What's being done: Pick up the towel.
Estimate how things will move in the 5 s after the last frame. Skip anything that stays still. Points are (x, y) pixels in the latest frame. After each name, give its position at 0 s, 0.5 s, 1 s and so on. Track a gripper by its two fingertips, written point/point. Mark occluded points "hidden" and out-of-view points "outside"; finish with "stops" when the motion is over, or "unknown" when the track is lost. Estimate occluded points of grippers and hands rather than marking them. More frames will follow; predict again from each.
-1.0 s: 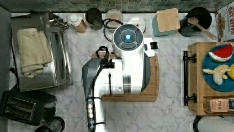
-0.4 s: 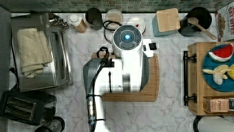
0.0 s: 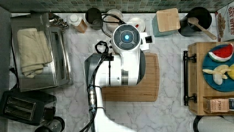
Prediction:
folded beige towel: (34, 52) (34, 52) (34, 52) (34, 52) (34, 52) (34, 52) (34, 52) (34, 52) (34, 52) (34, 52) (52, 49)
robot gripper: (121, 37)/(125, 56) (105, 40)/(117, 54) (89, 44)/(106, 51) (72, 45)/(90, 48) (62, 43)/(81, 43) (52, 43)/(70, 39) (39, 47)/(56, 38) (34, 53)/(46, 39) (32, 55)/(41, 38) (33, 52)/(38, 43) (53, 49)/(55, 44)

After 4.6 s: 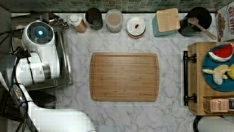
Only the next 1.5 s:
folded beige towel: (34, 52) (57, 49) (79, 45) (102, 42)
robot gripper: (34, 51)/(37, 44) (57, 49)/(60, 44) (81, 46)/(83, 45) (105, 44)/(107, 45)

